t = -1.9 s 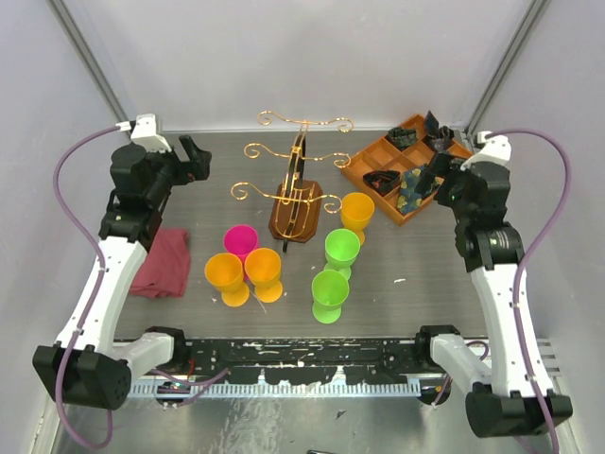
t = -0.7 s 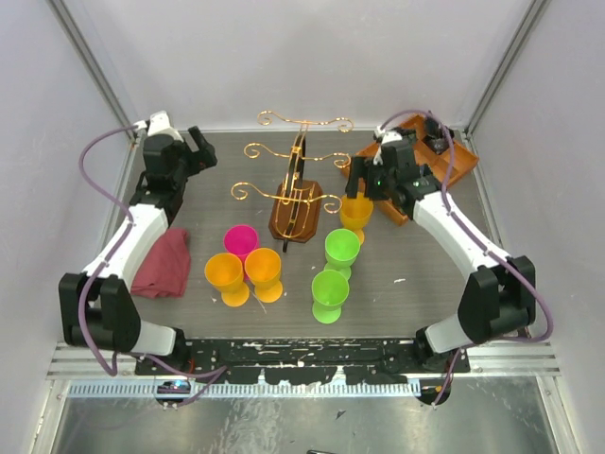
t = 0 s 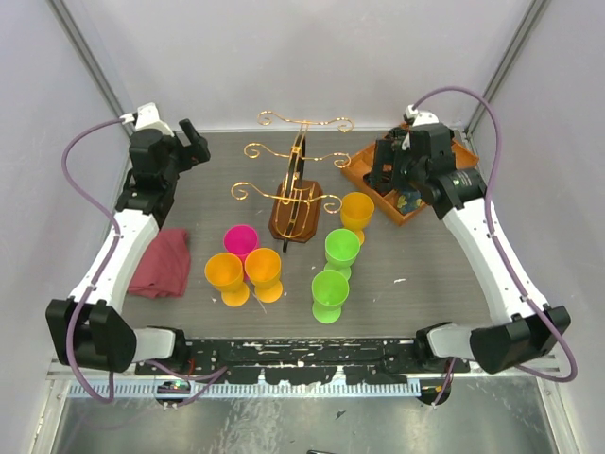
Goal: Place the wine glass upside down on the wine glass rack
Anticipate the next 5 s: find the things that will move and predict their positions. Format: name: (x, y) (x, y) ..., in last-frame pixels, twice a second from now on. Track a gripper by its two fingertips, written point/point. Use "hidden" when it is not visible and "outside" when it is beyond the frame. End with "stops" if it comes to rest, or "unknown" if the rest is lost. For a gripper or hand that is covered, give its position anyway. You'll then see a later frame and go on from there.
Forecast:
orange wine glass: (356, 217) (356, 217) (358, 217) (367, 206) (401, 142) (352, 87) (272, 95) (258, 106) (252, 113) (255, 106) (252, 102)
robot's left gripper: (173, 150)/(203, 139) (172, 155)/(203, 146) (179, 164)/(209, 154) (181, 169)/(210, 158) (177, 137)/(208, 125) (209, 110)/(229, 86) (236, 117)/(234, 83) (240, 113)/(235, 89) (240, 100)/(239, 97) (242, 90)/(241, 88) (221, 68)/(221, 67)
robot's right gripper: (373, 176)/(409, 178) (372, 193)/(408, 194) (366, 207)/(392, 206) (380, 209)/(381, 209) (425, 135)/(426, 135) (375, 80)/(376, 80) (300, 88)/(300, 88) (277, 103)/(277, 103) (277, 104)/(278, 104) (278, 107)/(282, 104) (287, 115)/(321, 96)

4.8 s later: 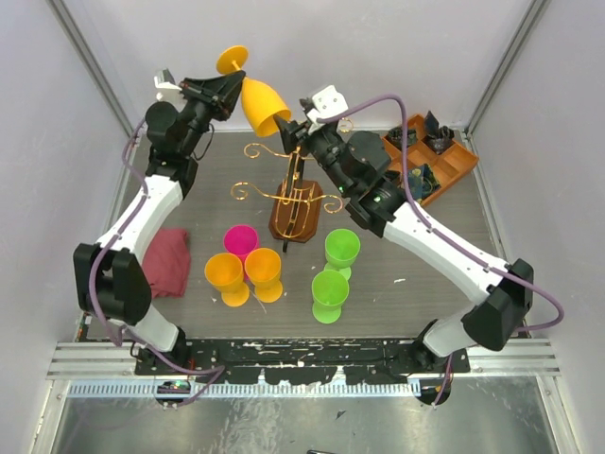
orange wine glass: (257, 96) (241, 115) (224, 134) (253, 144) (252, 145) (252, 147) (258, 149) (264, 149) (271, 145) (271, 138) (262, 140)
robot's left gripper: (242, 74)/(242, 72) (198, 69)/(199, 68) (216, 112)/(218, 112) (254, 128)/(255, 128) (256, 124)/(257, 125) (250, 129)/(251, 130) (258, 135)/(258, 136) (263, 133)/(264, 133) (271, 123)/(272, 124) (270, 120)/(271, 120) (262, 121)/(263, 122)
robot's right gripper: (276, 115)/(300, 100) (313, 113)/(353, 96) (331, 126)/(374, 110) (331, 128)/(374, 111) (333, 132)/(375, 114) (344, 130)/(388, 114) (343, 137)/(386, 120) (343, 138)/(385, 120) (338, 139)/(380, 120) (331, 140)/(371, 120) (330, 140)/(371, 120)

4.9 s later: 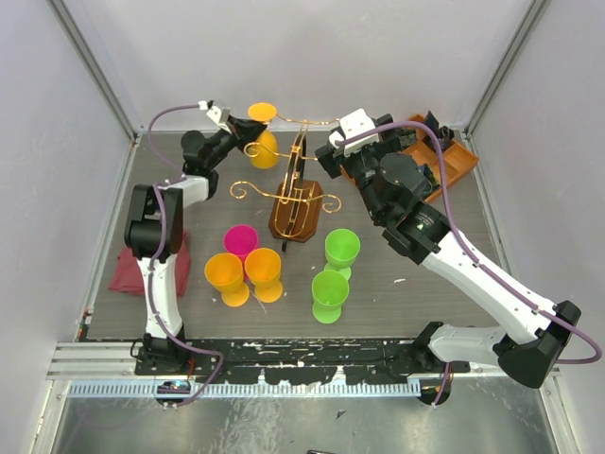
green wine glass: (341, 253) (341, 253) (341, 253) (341, 253) (341, 253) (341, 253) (341, 253) (346, 247) (374, 197) (382, 115) (298, 93)
robot's left gripper: (262, 121)/(263, 122) (261, 125)/(262, 126) (269, 129)/(273, 132) (252, 141)/(264, 150) (215, 138)/(231, 144) (190, 118)/(212, 116) (185, 105)/(207, 104) (180, 104)/(204, 103) (169, 100)/(192, 90) (192, 113)/(193, 91) (203, 112)/(191, 90)
robot's right gripper: (330, 140)/(371, 120) (331, 140)/(371, 120) (331, 144)/(371, 124) (333, 150)/(374, 131) (337, 150)/(380, 139) (362, 193)/(399, 196) (352, 233)/(381, 236) (356, 247)/(361, 247) (400, 194)/(401, 194) (419, 82)/(419, 82) (312, 73)/(313, 73)

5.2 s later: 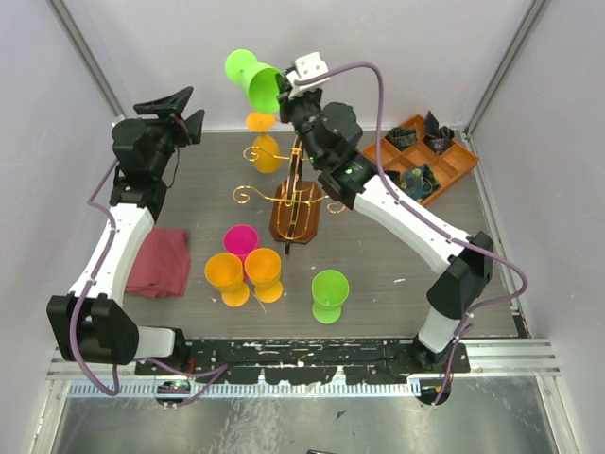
green wine glass: (257, 82) (229, 100) (215, 113) (215, 114) (217, 115) (215, 106) (201, 94) (191, 128) (205, 170) (222, 183) (238, 188)
robot's left gripper: (202, 109)/(191, 88) (208, 111)/(198, 91) (209, 109)/(201, 94) (208, 106)/(203, 96) (209, 104)/(206, 97) (214, 87)/(214, 87) (182, 59)/(182, 59) (183, 107)/(183, 107) (211, 146)/(211, 146) (229, 164)/(229, 164) (244, 167)/(244, 167)
robot's right gripper: (279, 74)/(280, 74) (252, 88)/(252, 88) (234, 103)/(235, 102) (233, 104)/(234, 104) (234, 107)/(235, 107) (228, 123)/(248, 112) (262, 124)/(300, 109) (294, 134)/(336, 121) (314, 146)/(356, 133) (313, 155)/(355, 139) (318, 160)/(359, 144)

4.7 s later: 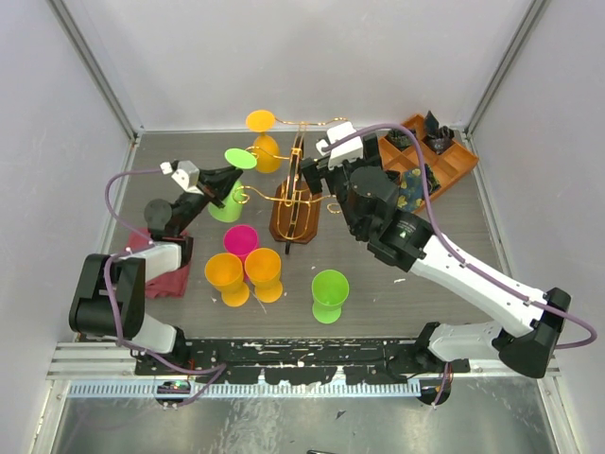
green wine glass: (231, 189) (245, 186) (252, 182) (248, 179) (243, 177) (243, 181) (251, 184) (259, 182) stops
robot's left gripper: (238, 166)/(238, 166) (253, 165)/(253, 165) (261, 160)/(261, 160) (256, 154)/(256, 154) (248, 154)/(248, 154) (248, 159)/(248, 159) (248, 160)/(259, 168) (227, 162)/(245, 171) (191, 165)/(218, 170) (148, 111)/(180, 104) (156, 130)/(188, 123)
robot's right gripper: (314, 159)/(355, 143) (321, 160)/(362, 145) (324, 163)/(366, 147) (324, 164)/(366, 148) (324, 165)/(365, 149) (324, 166)/(365, 150) (324, 166)/(365, 150) (318, 167)/(358, 151) (312, 152)/(355, 138) (304, 185)/(340, 170) (300, 205)/(335, 189)

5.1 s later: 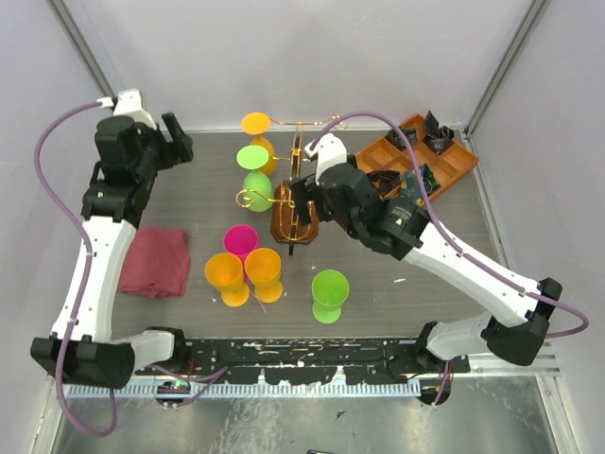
pink wine glass: (243, 248) (243, 248) (243, 248) (243, 248) (243, 240) (211, 223) (181, 133) (186, 55) (214, 44) (229, 54) (234, 58)
robot's left gripper: (158, 145)/(189, 138) (180, 216)/(209, 210) (195, 239)/(222, 236) (212, 235)/(230, 234) (225, 233)/(225, 233) (198, 223)/(198, 223) (157, 131)/(157, 131) (157, 59)/(157, 59) (180, 56)/(180, 56) (193, 67)/(193, 67) (197, 71)/(197, 71)
robot's right gripper: (299, 202)/(334, 186) (281, 179)/(319, 163) (287, 182)/(325, 167) (295, 183)/(334, 169) (298, 183)/(337, 169) (297, 183)/(335, 169) (267, 172)/(305, 159) (258, 110)/(285, 109) (259, 63)/(268, 71) (251, 62)/(256, 70) (251, 50)/(255, 57)

